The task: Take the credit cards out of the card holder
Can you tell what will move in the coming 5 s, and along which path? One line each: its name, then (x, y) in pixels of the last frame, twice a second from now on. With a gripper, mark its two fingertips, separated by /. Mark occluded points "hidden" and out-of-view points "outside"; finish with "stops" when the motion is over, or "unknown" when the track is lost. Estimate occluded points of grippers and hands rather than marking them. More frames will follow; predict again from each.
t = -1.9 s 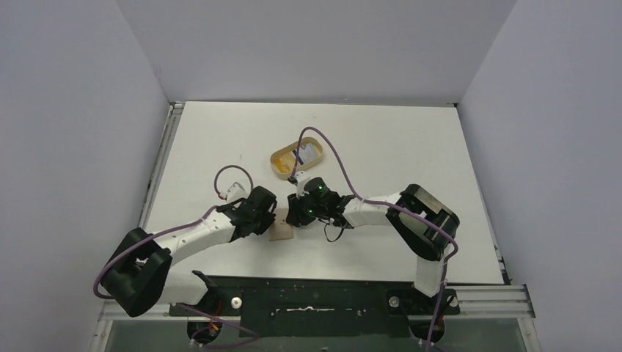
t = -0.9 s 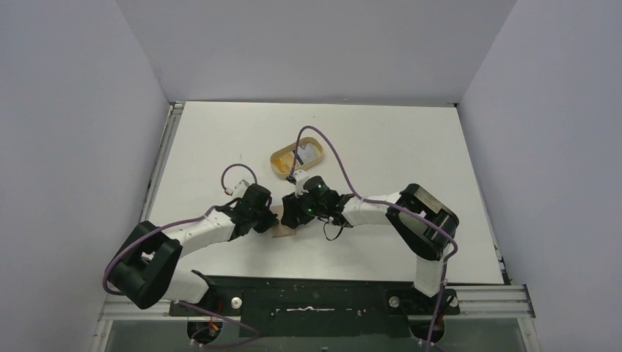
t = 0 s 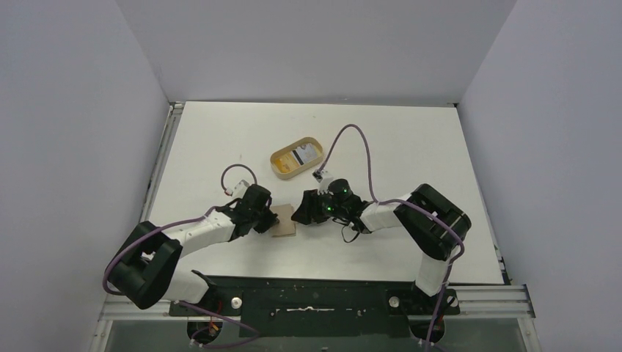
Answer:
robot's right gripper: (293, 217)/(302, 215) (306, 217)/(314, 216) (305, 212)/(311, 211) (299, 219)/(303, 218) (296, 214)/(299, 214) (291, 215)/(295, 215) (288, 215)/(291, 214) (284, 218)/(292, 216) (293, 219)/(302, 217) (301, 218)/(309, 216) (290, 216)/(298, 214)

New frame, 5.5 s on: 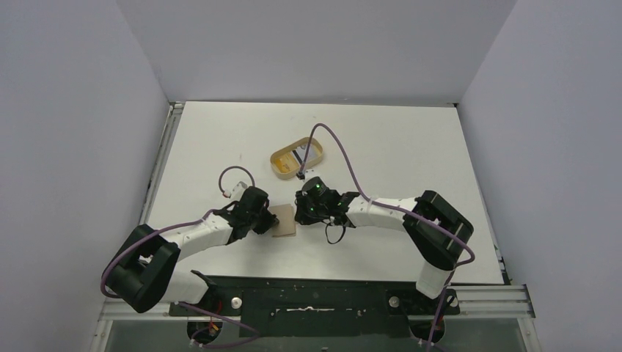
tan card holder: (283, 221) (283, 221) (283, 221) (282, 220) (281, 220) (281, 220) (281, 220) (281, 220) (264, 225) stops
robot's left gripper: (276, 221)/(276, 221) (276, 221)/(276, 221) (275, 221)/(275, 221) (275, 221)/(275, 221) (275, 221)/(275, 221) (274, 221)/(274, 221) (274, 221)/(274, 221) (274, 221)/(274, 221) (245, 221)/(267, 206) (217, 193)/(237, 179) (209, 175)/(232, 165)
robot's right gripper: (296, 219)/(297, 218) (283, 218)/(285, 218) (273, 216)/(282, 214) (276, 216)/(284, 215) (280, 217)/(287, 216) (282, 216)/(286, 216) (283, 215)/(284, 215) (281, 216)/(285, 215) (279, 196)/(301, 190) (311, 185)/(336, 183) (328, 185)/(354, 184)

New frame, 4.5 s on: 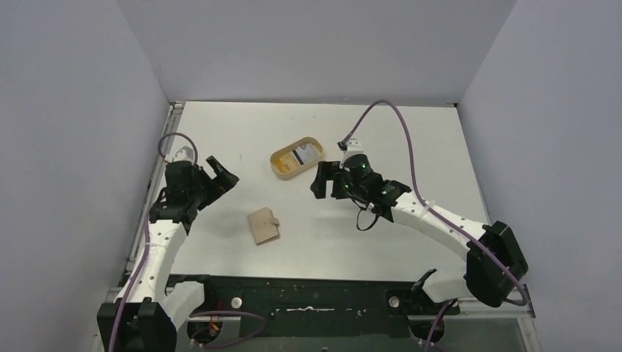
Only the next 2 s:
robot's left gripper: (216, 192)/(237, 178) (209, 175)/(232, 166) (208, 177)/(232, 168) (203, 165)/(227, 157) (191, 153)/(219, 148)
robot's right gripper: (313, 186)/(337, 184) (328, 186)/(354, 184) (331, 189)/(357, 187) (346, 172)/(374, 172) (346, 168)/(375, 170)

